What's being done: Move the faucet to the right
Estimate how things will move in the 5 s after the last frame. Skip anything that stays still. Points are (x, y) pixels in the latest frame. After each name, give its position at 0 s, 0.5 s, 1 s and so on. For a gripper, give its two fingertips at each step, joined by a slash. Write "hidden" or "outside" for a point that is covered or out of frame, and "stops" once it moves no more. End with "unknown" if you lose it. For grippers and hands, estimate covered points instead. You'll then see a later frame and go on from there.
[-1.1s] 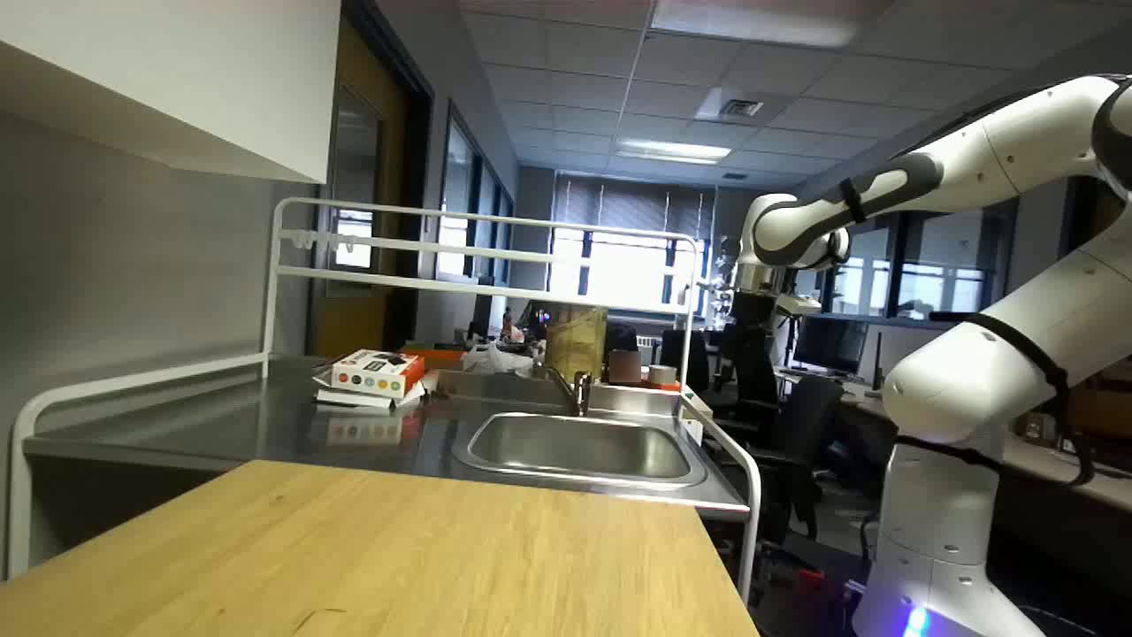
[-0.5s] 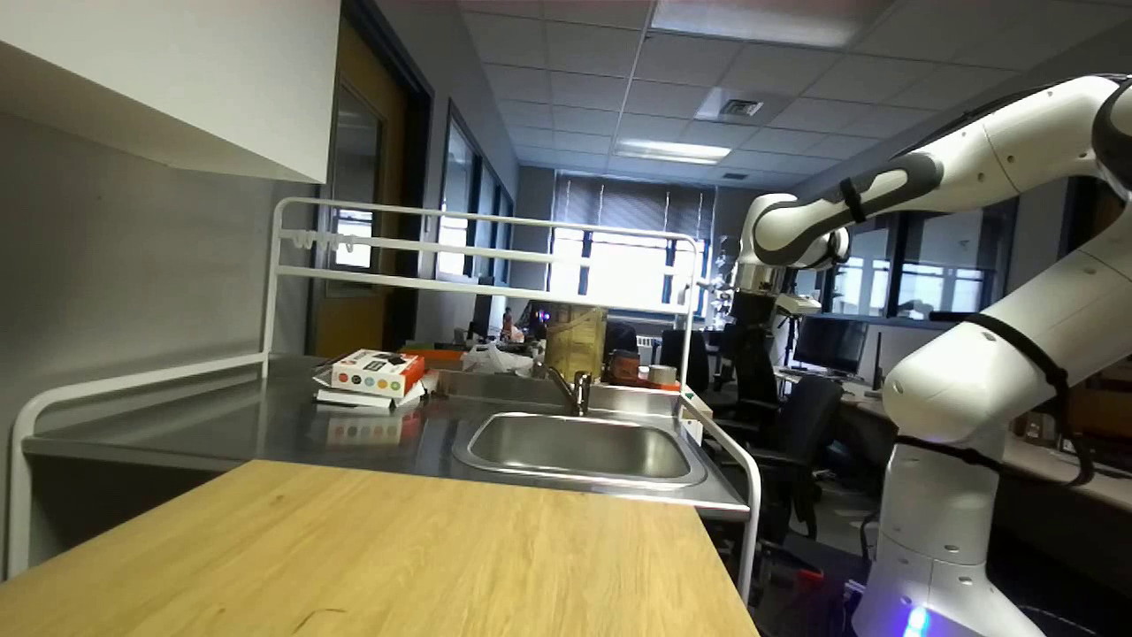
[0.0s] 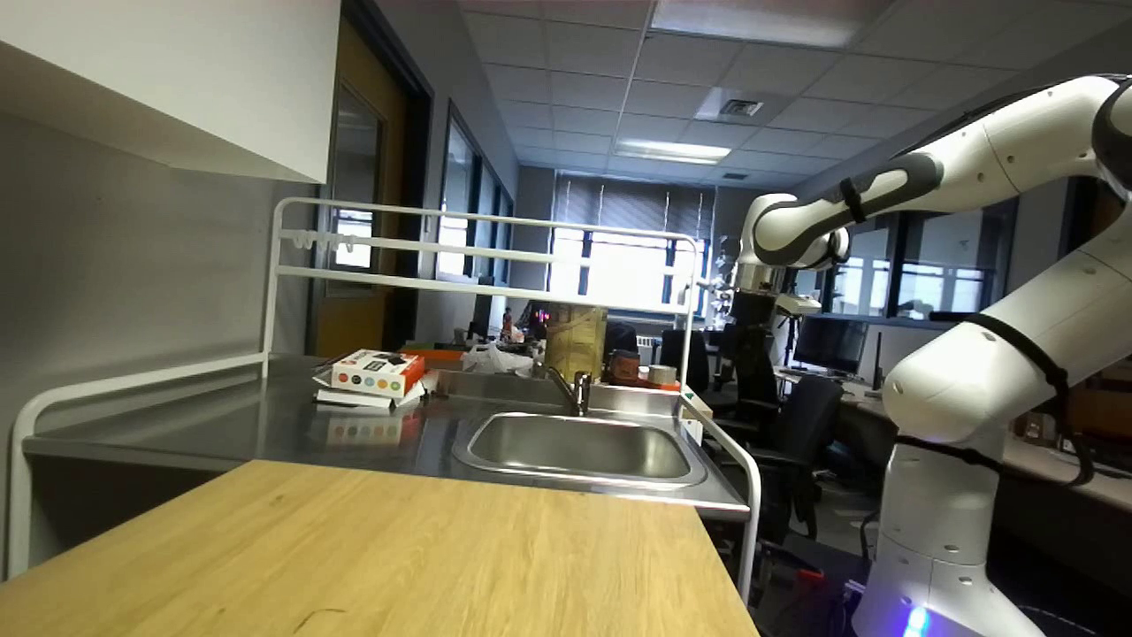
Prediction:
gripper: (745, 373)/(727, 377) (743, 374)/(724, 378) (707, 356)/(683, 357) (657, 339)/(624, 332) (607, 332)/(567, 322) (568, 339)/(526, 333) (569, 367)/(528, 369) (566, 384)/(539, 389) (556, 382)/(548, 384) (555, 387)/(552, 388) (567, 402)/(563, 403)

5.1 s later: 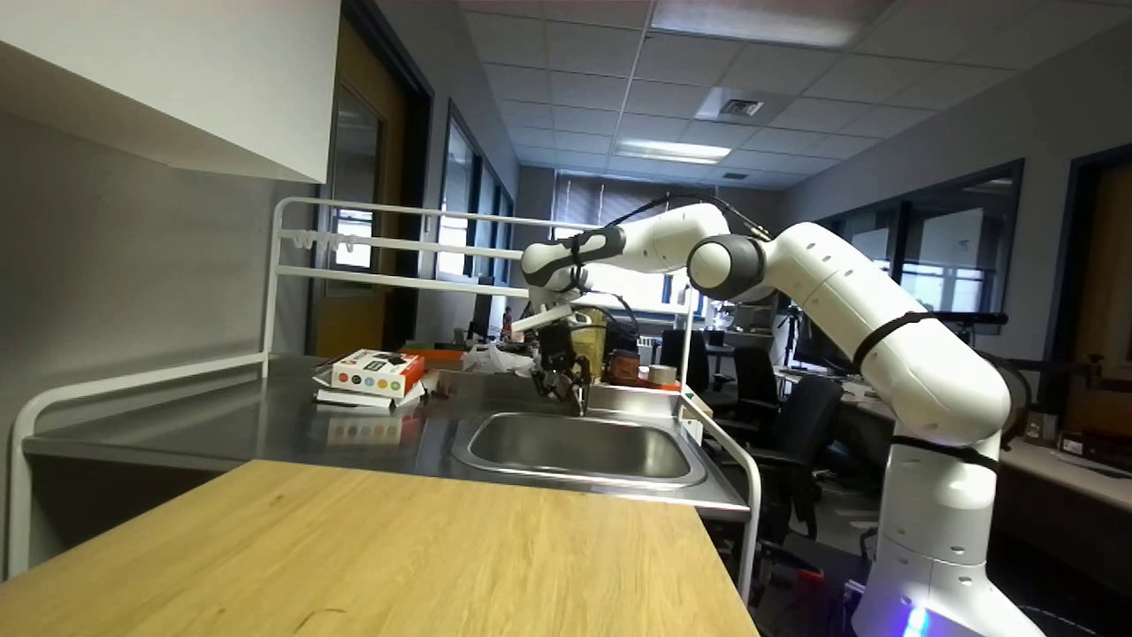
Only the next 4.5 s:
gripper: (569, 404)/(566, 405) (576, 404)/(572, 405) (582, 405)/(578, 407) (589, 409)/(585, 410) stops

